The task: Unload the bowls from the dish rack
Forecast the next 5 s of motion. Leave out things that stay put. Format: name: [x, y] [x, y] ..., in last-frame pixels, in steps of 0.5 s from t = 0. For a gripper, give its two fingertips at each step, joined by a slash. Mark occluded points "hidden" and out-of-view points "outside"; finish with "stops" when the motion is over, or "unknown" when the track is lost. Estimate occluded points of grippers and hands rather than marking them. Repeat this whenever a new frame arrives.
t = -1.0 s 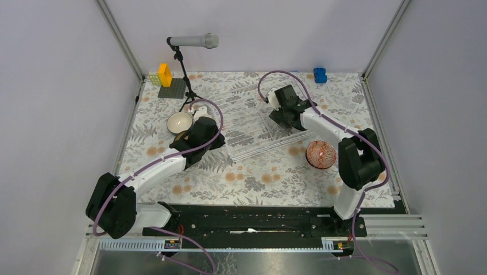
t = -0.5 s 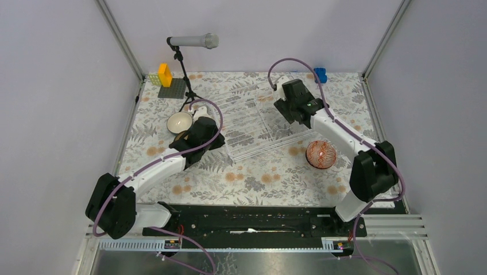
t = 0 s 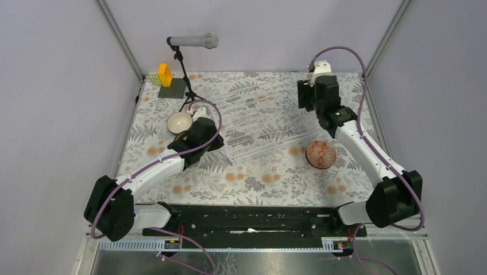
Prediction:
dark bowl with tan interior: hidden [295, 103] [269, 106] [258, 111] [251, 115] [250, 117] [253, 116] [246, 122] [250, 123] [259, 122] [295, 110]
robot's left gripper: [221, 139]/[222, 139] [221, 140]/[222, 139] [209, 137]/[225, 132] [229, 120]/[245, 116] [235, 118]/[246, 115] [237, 118]/[244, 116] [239, 118]/[240, 118] [229, 125]/[229, 125] [235, 122]/[235, 122] [239, 119]/[246, 118] [234, 114]/[244, 113]
robot's right gripper: [303, 95]/[323, 92] [292, 99]/[308, 100] [275, 101]/[282, 105] [262, 103]/[265, 109] [258, 109]/[262, 114] [257, 111]/[261, 115] [256, 111]/[263, 113] [261, 116]/[273, 115] [261, 119]/[269, 117] [272, 119]/[272, 119] [317, 107]/[317, 107]

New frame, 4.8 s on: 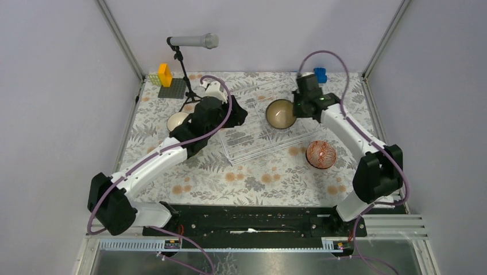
dark bowl with tan interior: [281, 114] [322, 101] [339, 104] [337, 116] stops
robot's left gripper: [236, 113]/[247, 112] [231, 115]/[242, 114] [230, 116]/[241, 115] [229, 119]/[240, 118] [229, 119]/[240, 118] [222, 119]/[234, 118] [192, 134]/[213, 129] [175, 136]/[198, 131] [166, 137]/[189, 131] [165, 140]/[186, 136] [172, 134]/[192, 133]
robot's right gripper: [296, 113]/[296, 113] [346, 101]/[346, 101] [351, 118]/[351, 118] [344, 130]/[345, 131] [344, 117]/[350, 126] [338, 100]/[354, 113] [330, 129]/[349, 135] [327, 135]/[347, 139] [314, 132]/[334, 132] stops

